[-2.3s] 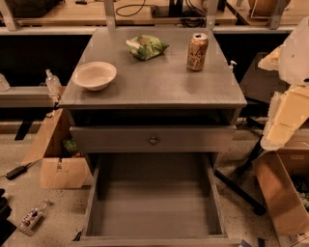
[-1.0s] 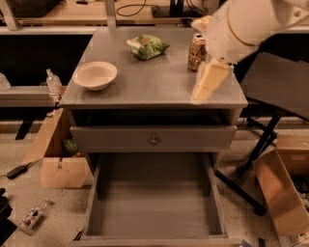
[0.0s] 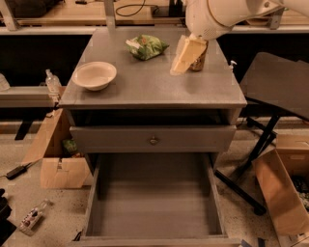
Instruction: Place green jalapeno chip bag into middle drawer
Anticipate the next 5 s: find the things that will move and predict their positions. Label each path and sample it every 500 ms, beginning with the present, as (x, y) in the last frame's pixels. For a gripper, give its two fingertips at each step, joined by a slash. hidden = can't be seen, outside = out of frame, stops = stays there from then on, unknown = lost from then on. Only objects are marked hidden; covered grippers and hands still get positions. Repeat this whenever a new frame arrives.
robot gripper: (174, 73)/(178, 0) (166, 72)/(167, 0) (151, 67)/(146, 1) (146, 65)/(140, 3) (140, 63)/(134, 4) (135, 61)/(129, 5) (134, 62)/(129, 7) (137, 62)/(135, 13) (140, 62)/(141, 19) (139, 55)/(139, 30) (139, 51)/(138, 35)

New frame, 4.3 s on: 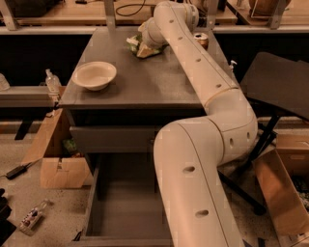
green jalapeno chip bag: (147, 45) (146, 44) (146, 43) (145, 43) (147, 35) (156, 23) (174, 10) hidden hidden hidden hidden
robot gripper: (140, 56)/(139, 28) (139, 52)/(139, 34) (138, 48)/(138, 39) (138, 47)/(138, 38) (139, 34)/(139, 26) (141, 21)/(140, 14) outside outside outside outside outside

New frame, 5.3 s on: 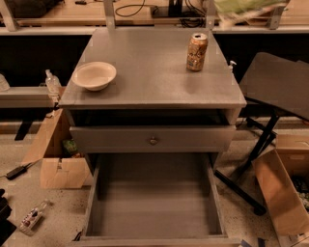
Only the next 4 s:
green jalapeno chip bag: (247, 1) (251, 46) (248, 83) (242, 117) (236, 151) (215, 178) (198, 192) (193, 194) (189, 196)
robot gripper: outside (251, 36)/(255, 29) (248, 61)/(252, 55) (245, 100)/(248, 94) (241, 139)/(244, 133) (217, 169)/(220, 164) (199, 184)/(202, 180) (192, 188)/(195, 184) (189, 189)/(192, 185)

